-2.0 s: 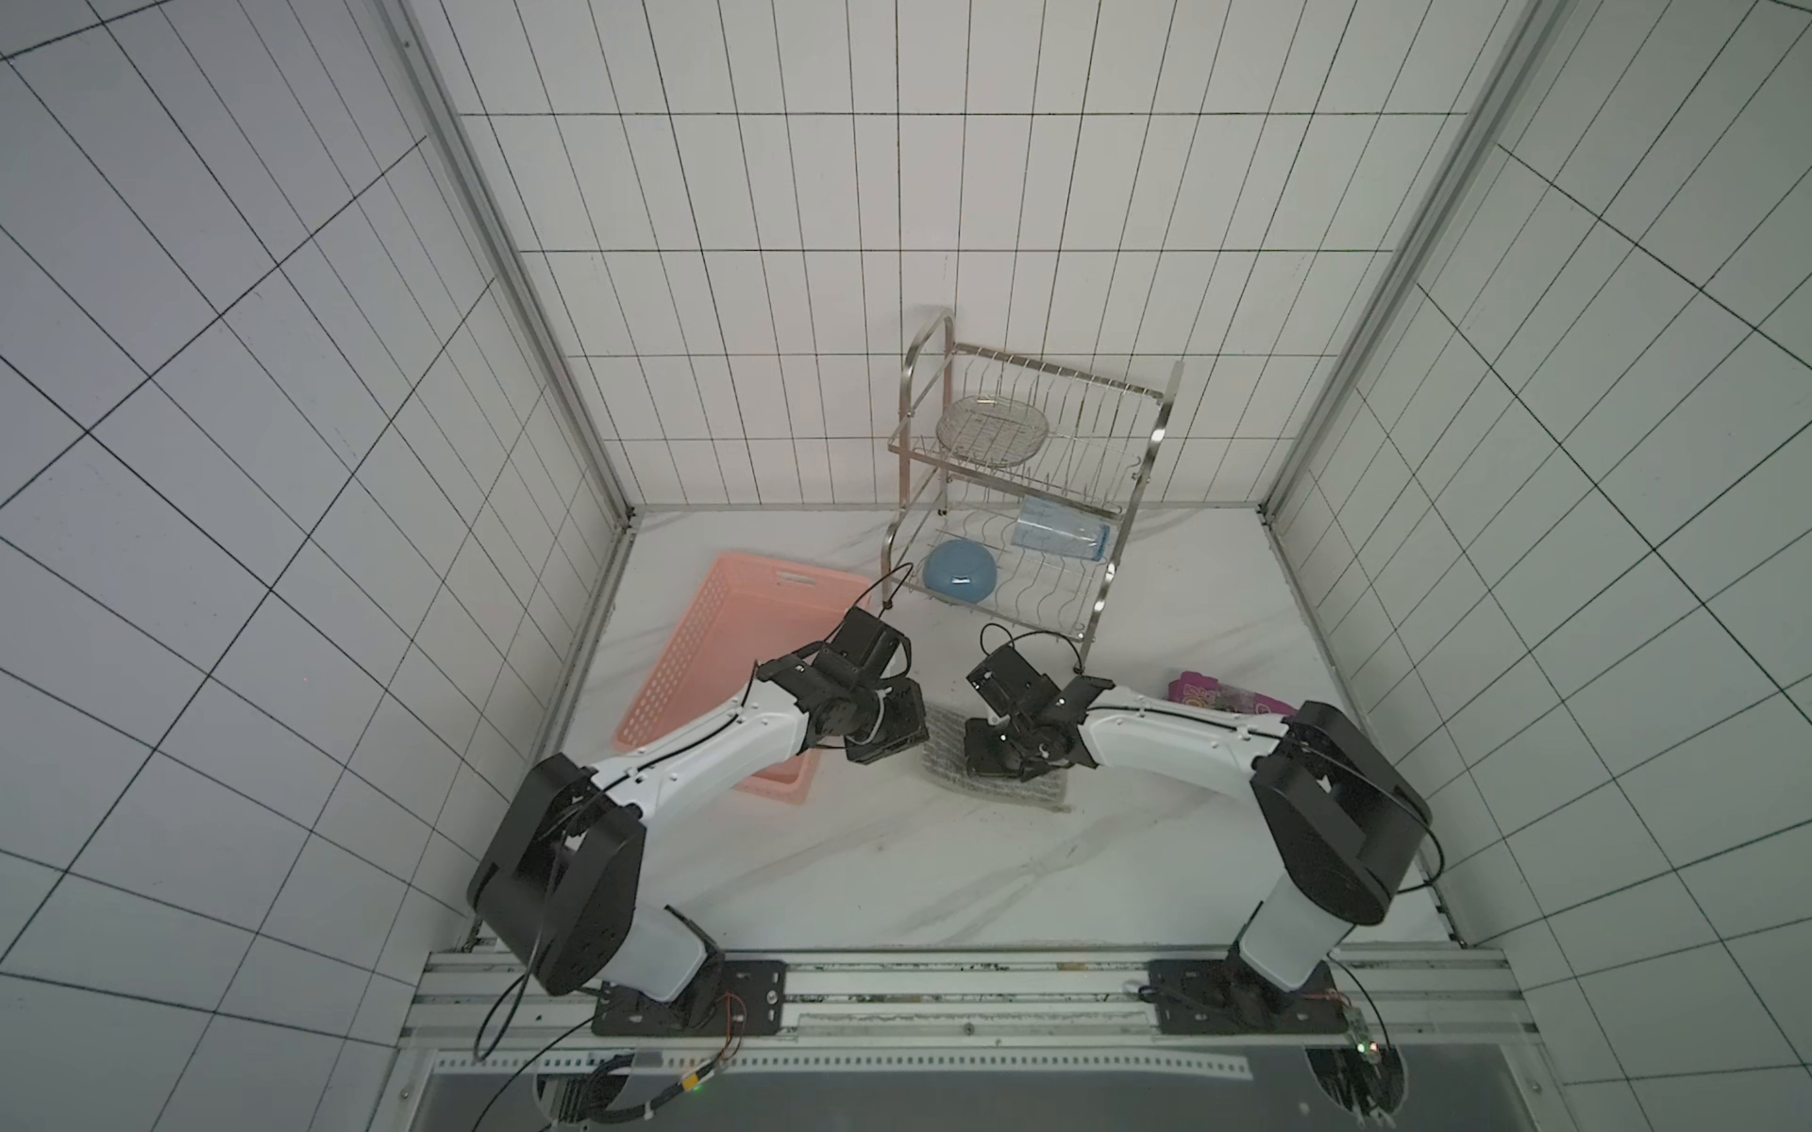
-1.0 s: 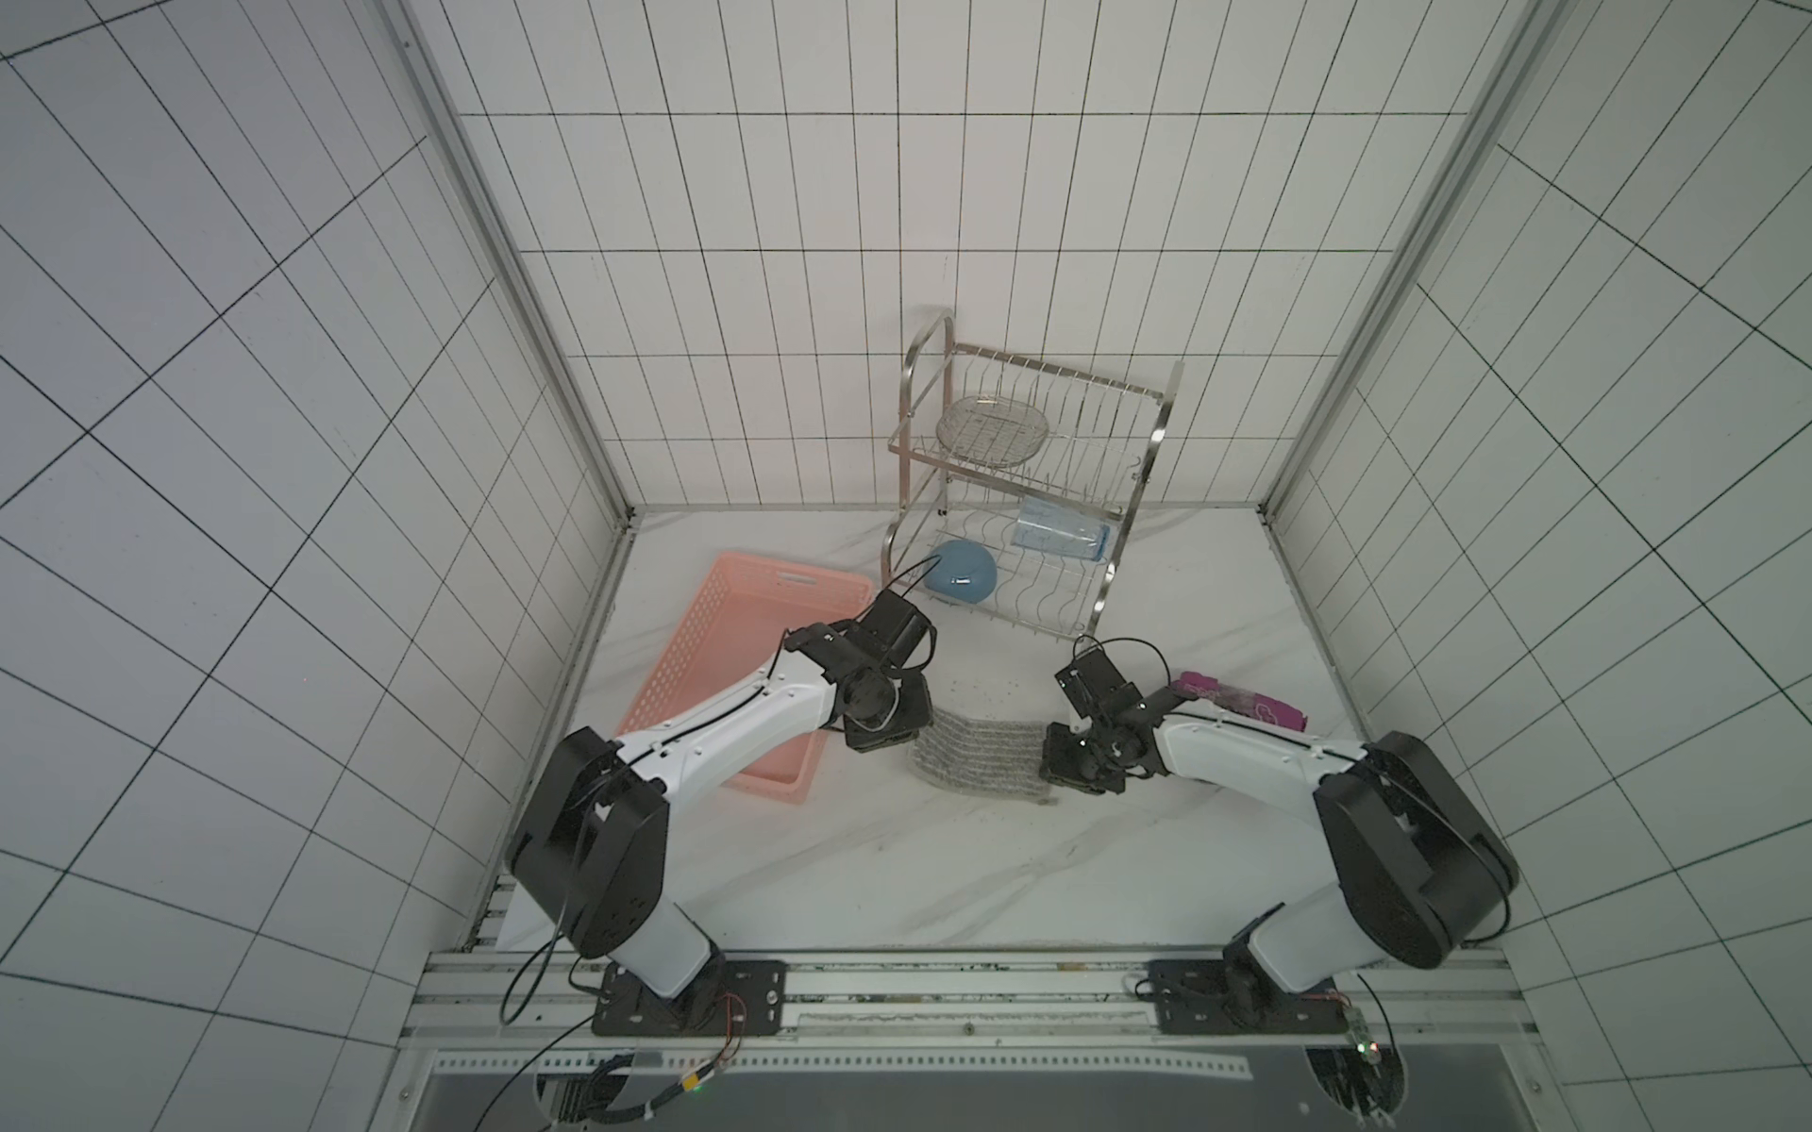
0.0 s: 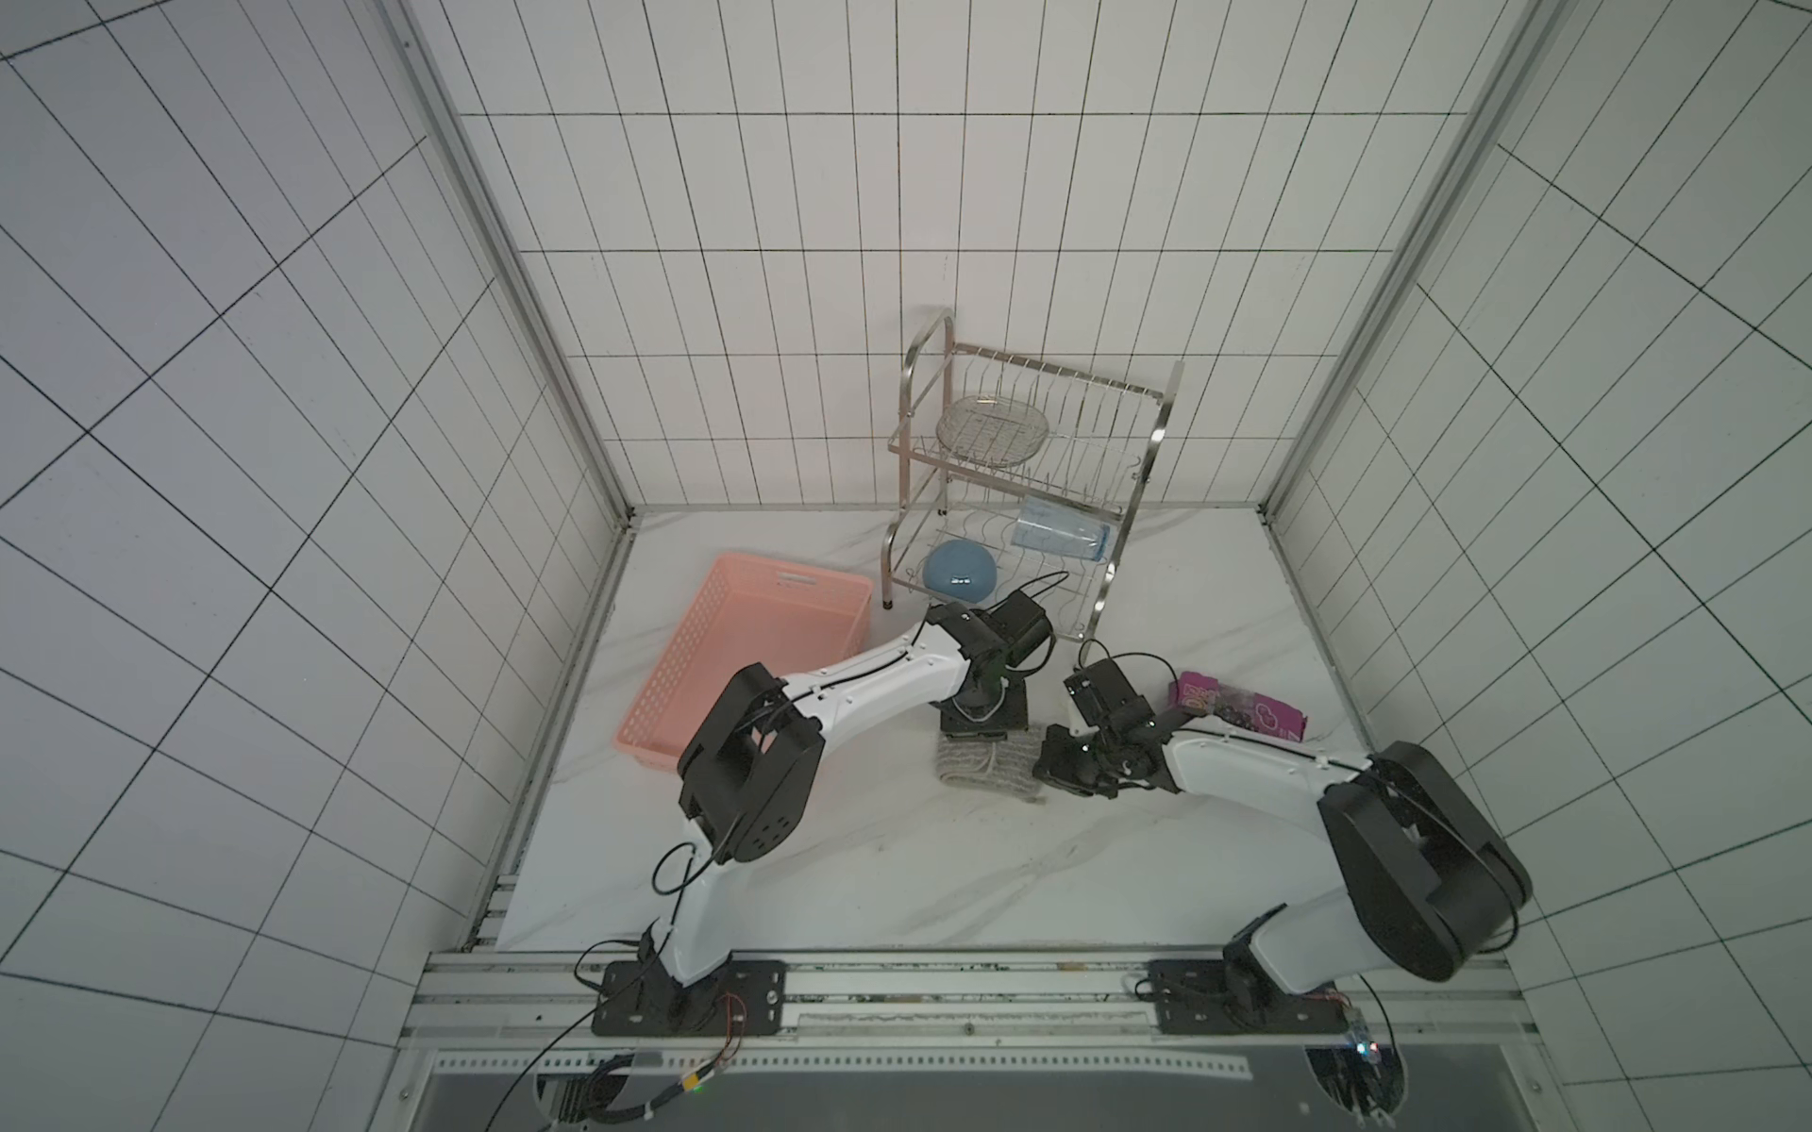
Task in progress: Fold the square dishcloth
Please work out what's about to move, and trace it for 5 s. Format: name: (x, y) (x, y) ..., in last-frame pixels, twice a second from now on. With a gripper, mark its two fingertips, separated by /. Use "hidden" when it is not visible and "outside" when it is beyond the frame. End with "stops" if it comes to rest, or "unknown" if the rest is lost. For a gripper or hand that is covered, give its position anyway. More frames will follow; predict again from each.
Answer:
robot's left gripper: (996, 739)/(998, 739) (1021, 737)/(1052, 734) (1047, 724)/(1067, 719) (927, 691)/(951, 678) (923, 726)/(940, 717) (932, 728)/(945, 721) (938, 732)/(949, 726) (943, 732)/(954, 727) (950, 734)/(960, 728) (948, 733)/(959, 727) (953, 719)/(966, 712)
robot's right gripper: (1035, 771)/(1044, 774) (1061, 774)/(1073, 778) (1079, 749)/(1101, 754) (1035, 728)/(1081, 733) (991, 727)/(1040, 726) (985, 733)/(1033, 733) (987, 738)/(1037, 737) (979, 736)/(1024, 733) (986, 737)/(1006, 736) (1005, 734)/(1006, 734) (1016, 728)/(1016, 728)

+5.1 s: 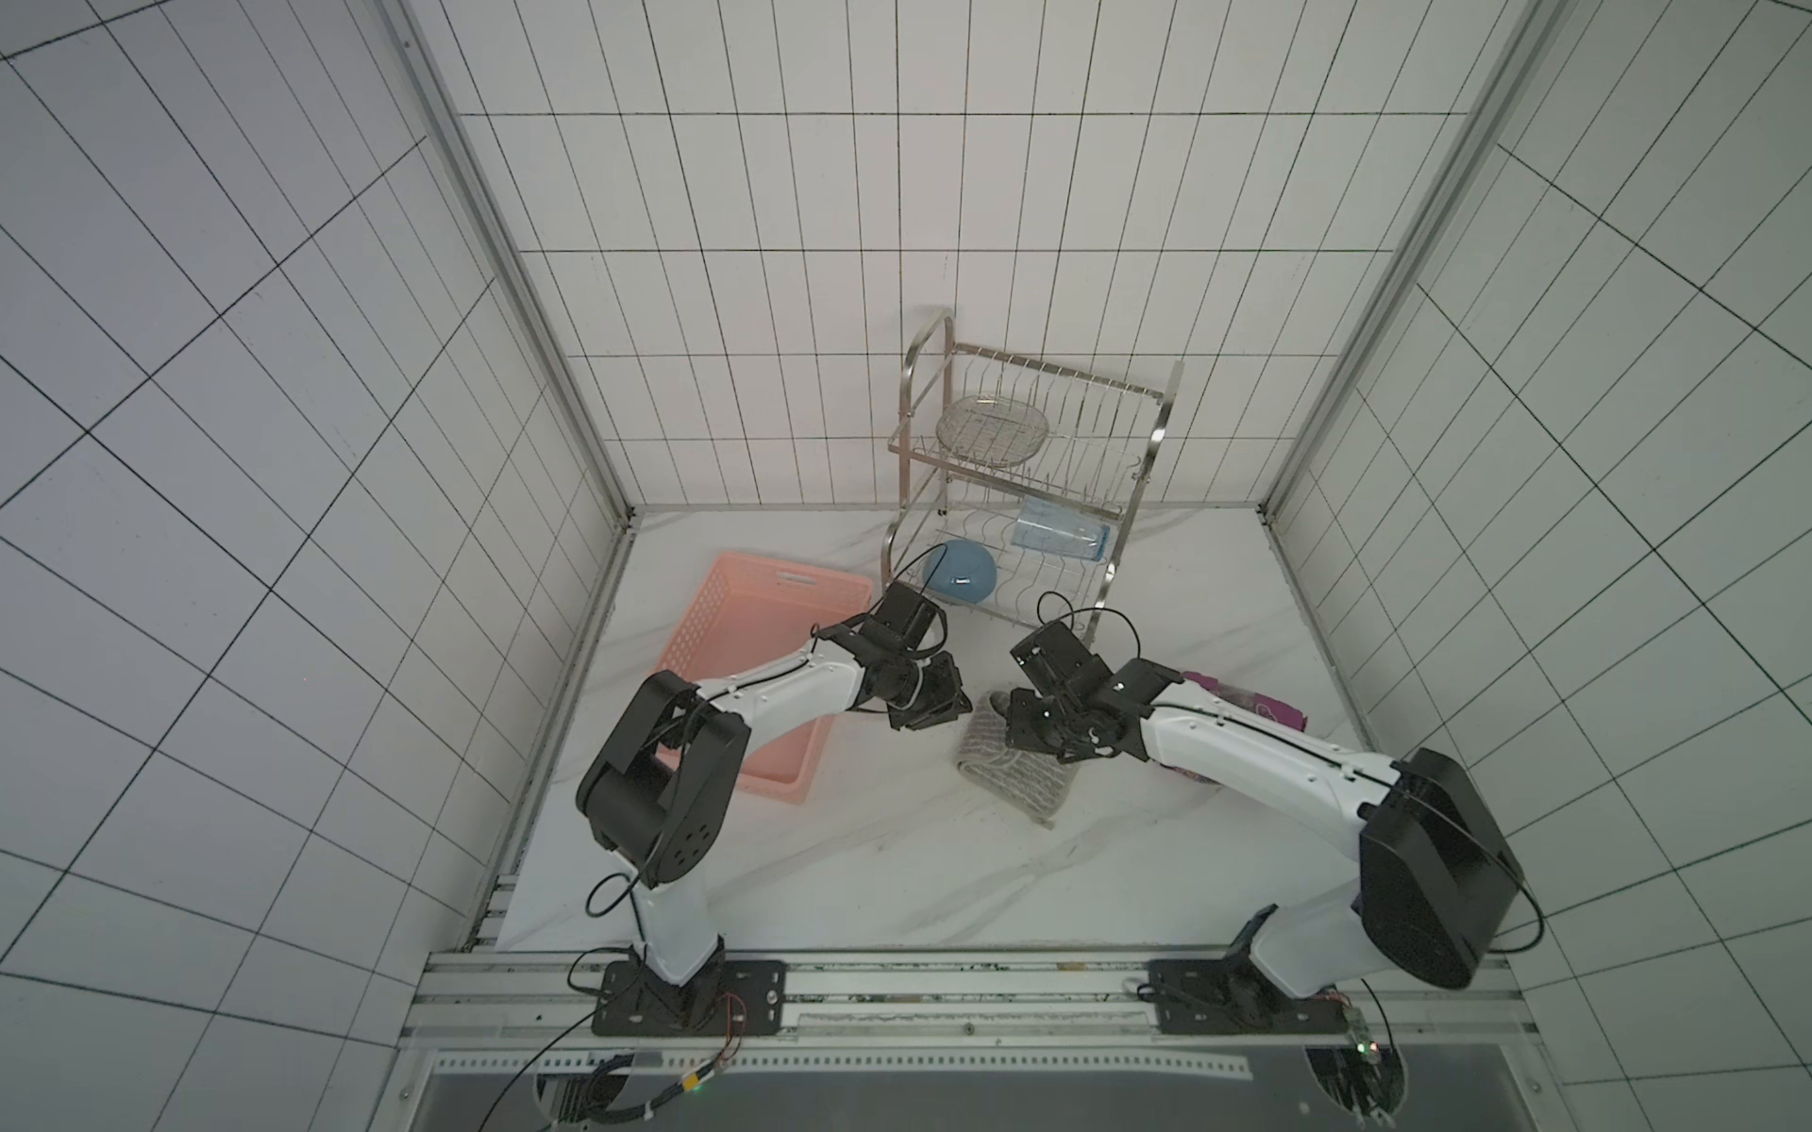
robot's left gripper: (959, 715)/(971, 708) (964, 725)/(997, 713) (953, 743)/(1004, 740) (998, 742)/(1042, 755) (1001, 751)/(1044, 769) (1000, 760)/(1046, 781) (1002, 766)/(1029, 780) (1003, 757)/(1025, 768) (1008, 754)/(1011, 756) (987, 753)/(990, 753) (980, 751)/(982, 751)
robot's right gripper: (1020, 730)/(1020, 730) (1034, 753)/(1039, 754) (1068, 767)/(1085, 773) (1093, 786)/(1104, 792) (1089, 790)/(1097, 796) (1084, 795)/(1091, 800) (1080, 793)/(1088, 798) (1081, 790)/(1089, 795) (1081, 782)/(1095, 791) (1078, 778)/(1099, 791) (1059, 777)/(1073, 786)

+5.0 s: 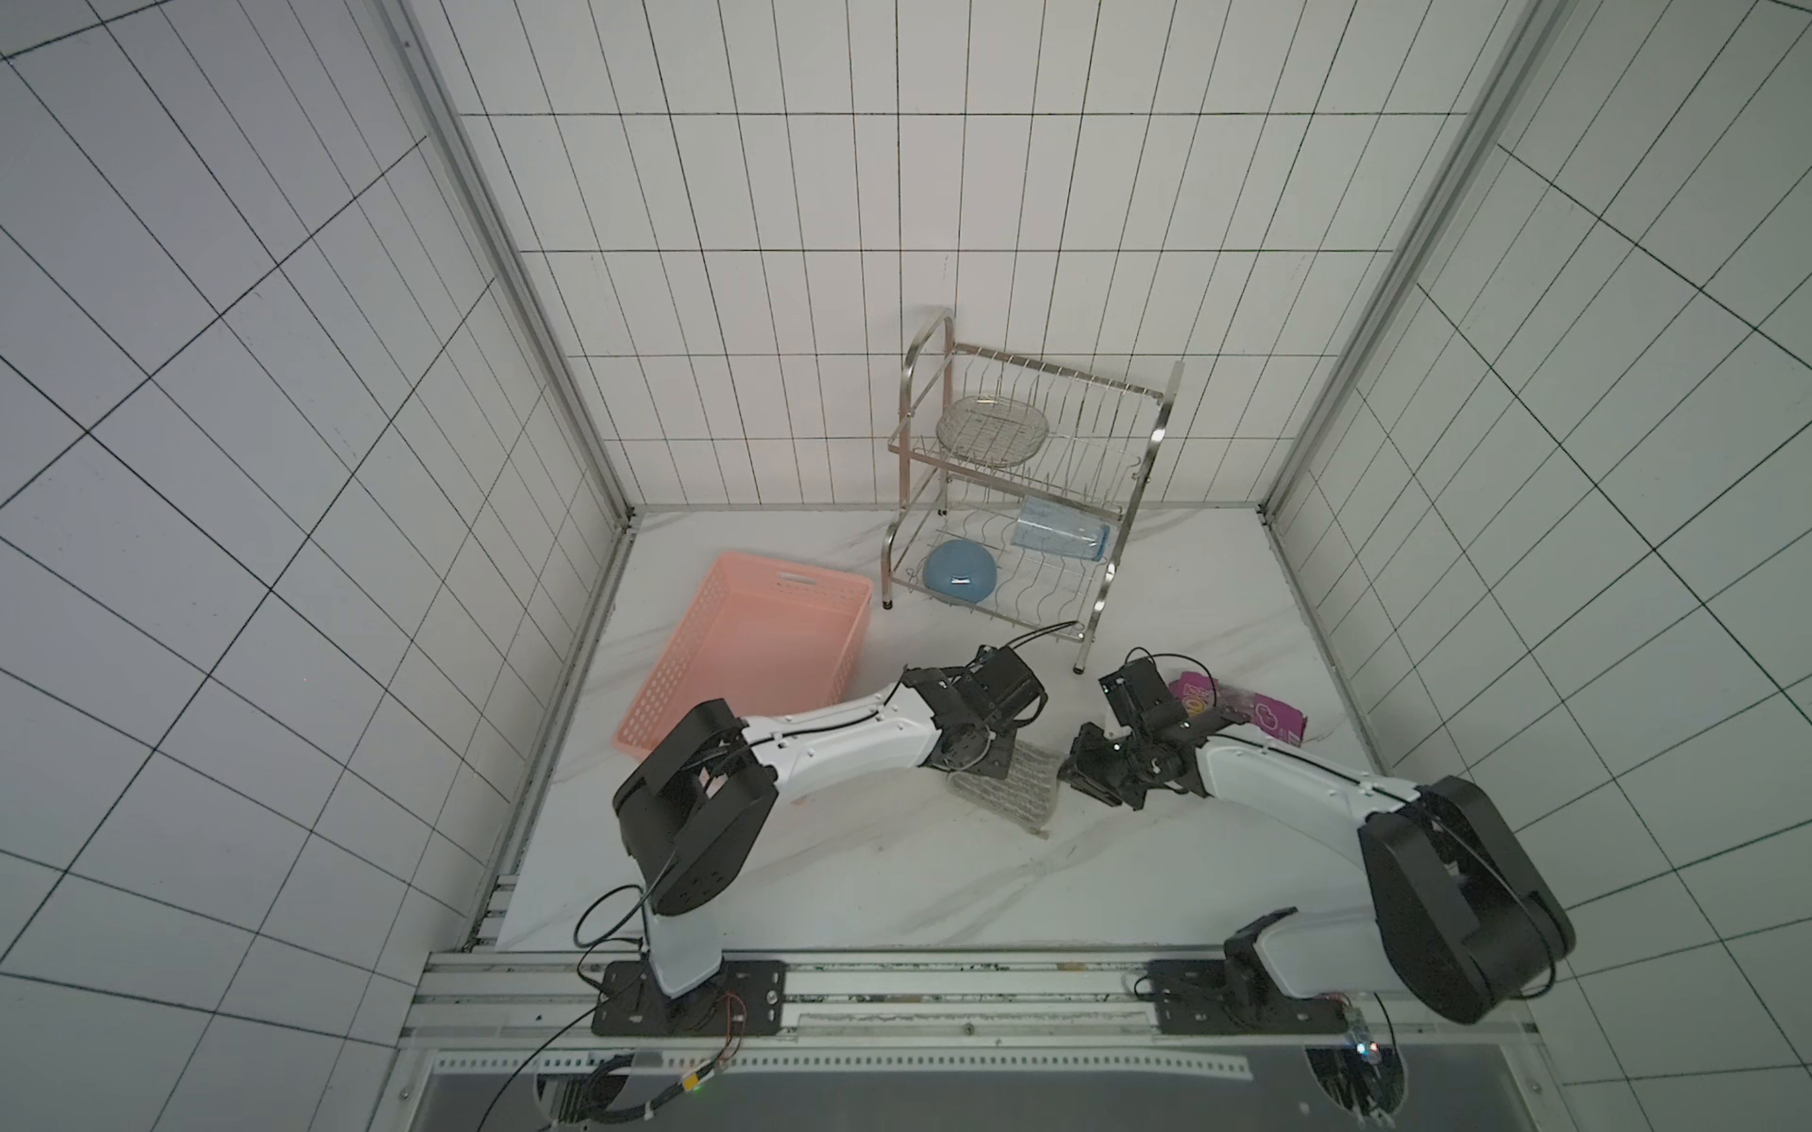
robot's left gripper: (979, 751)/(982, 751) (967, 751)/(973, 753) (1003, 770)/(1012, 772) (1012, 772)/(1042, 775) (1012, 749)/(1047, 748) (947, 774)/(979, 767) (956, 782)/(984, 774) stops
robot's right gripper: (1058, 775)/(1071, 783) (1043, 755)/(1049, 759) (1031, 744)/(1036, 747) (1048, 743)/(1055, 746) (1079, 733)/(1094, 738) (1031, 738)/(1073, 751) (1007, 743)/(1051, 756) (1019, 739)/(1031, 743) (1027, 736)/(1029, 736) (1038, 761)/(1041, 762) (1038, 745)/(1044, 745)

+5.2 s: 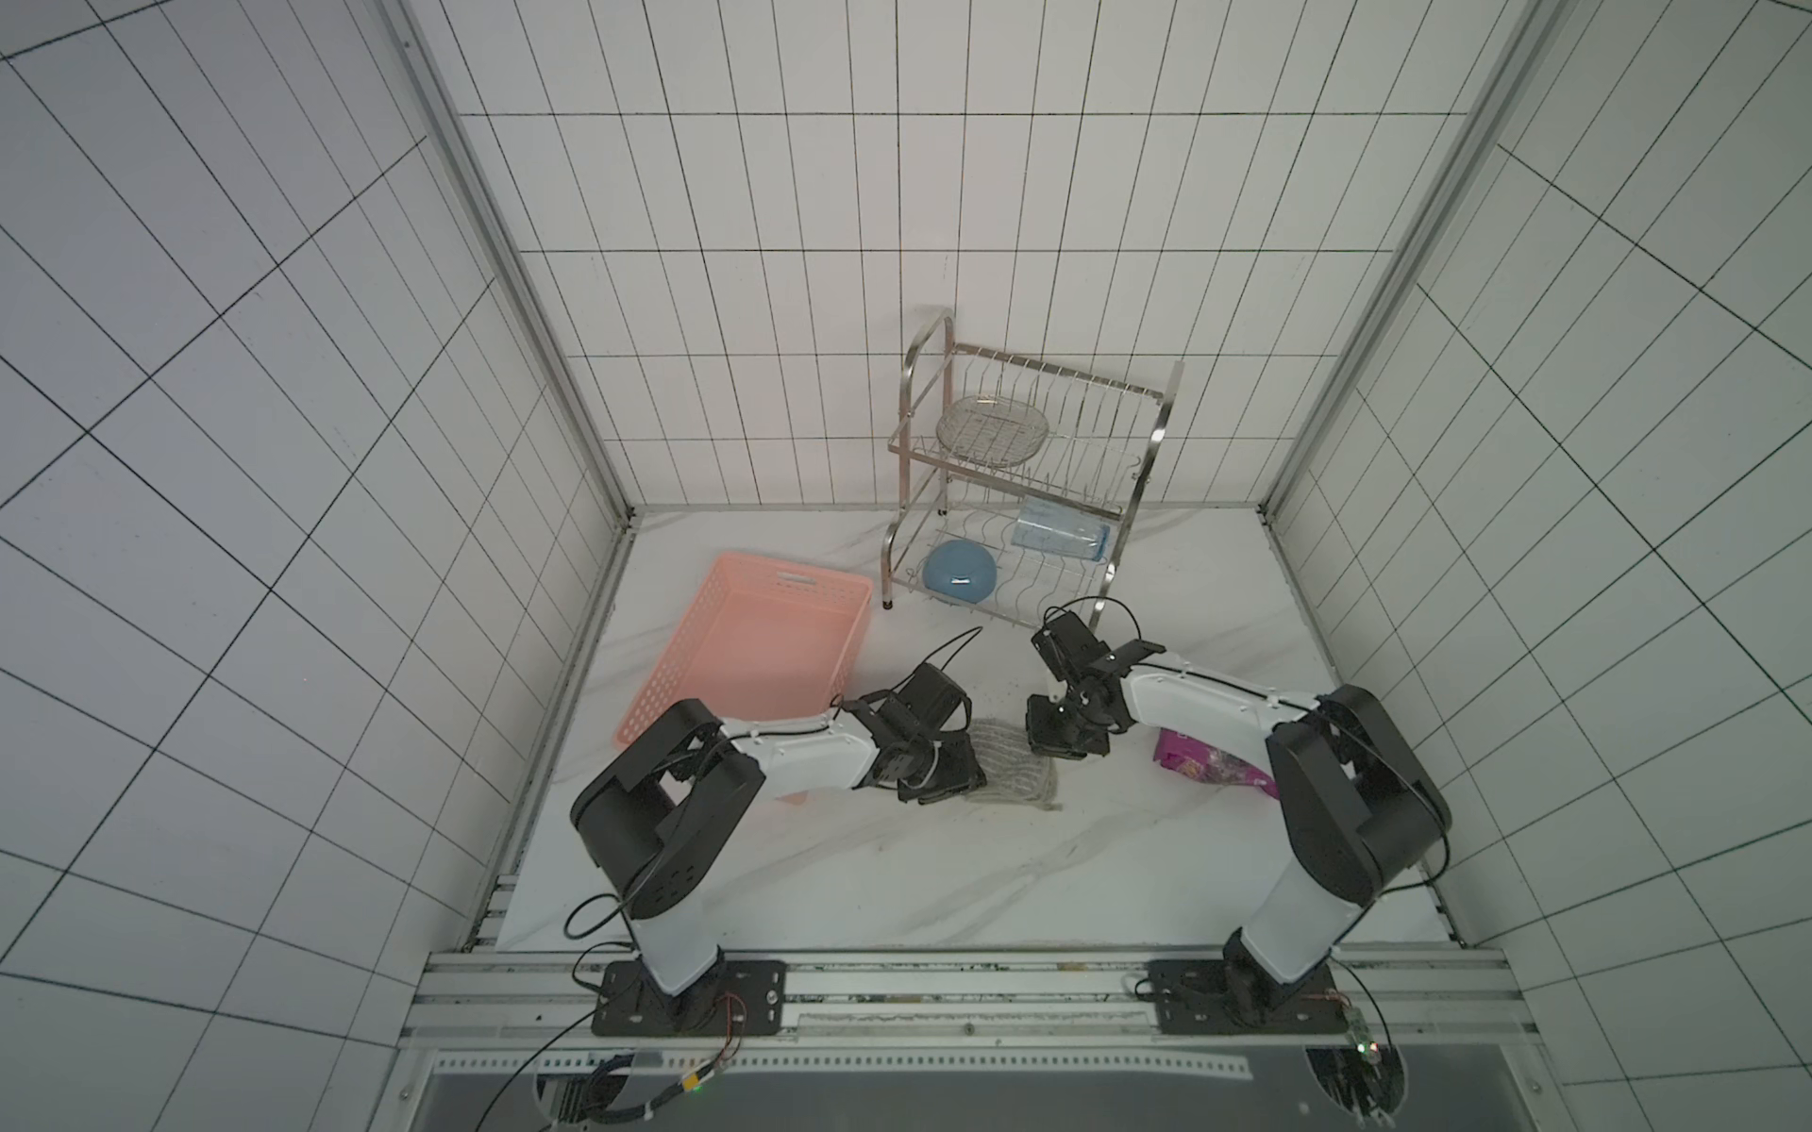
robot's left gripper: (961, 789)/(984, 782) (954, 781)/(986, 772) (972, 755)/(990, 749) (985, 774)/(1001, 769) (982, 773)/(998, 768) (991, 765)/(1006, 761) (992, 794)/(1007, 790) (992, 790)/(1014, 783) (953, 735)/(984, 724) (717, 644)/(781, 605) (619, 658)/(689, 620)
robot's right gripper: (1035, 748)/(1044, 750) (1034, 714)/(1065, 717) (1018, 751)/(1026, 753) (1032, 793)/(1040, 797) (1028, 785)/(1037, 788) (1024, 724)/(1032, 727) (1027, 727)/(1035, 731) (1026, 714)/(1033, 716) (1060, 707)/(1098, 720) (1177, 656)/(1253, 683) (1220, 673)/(1301, 696)

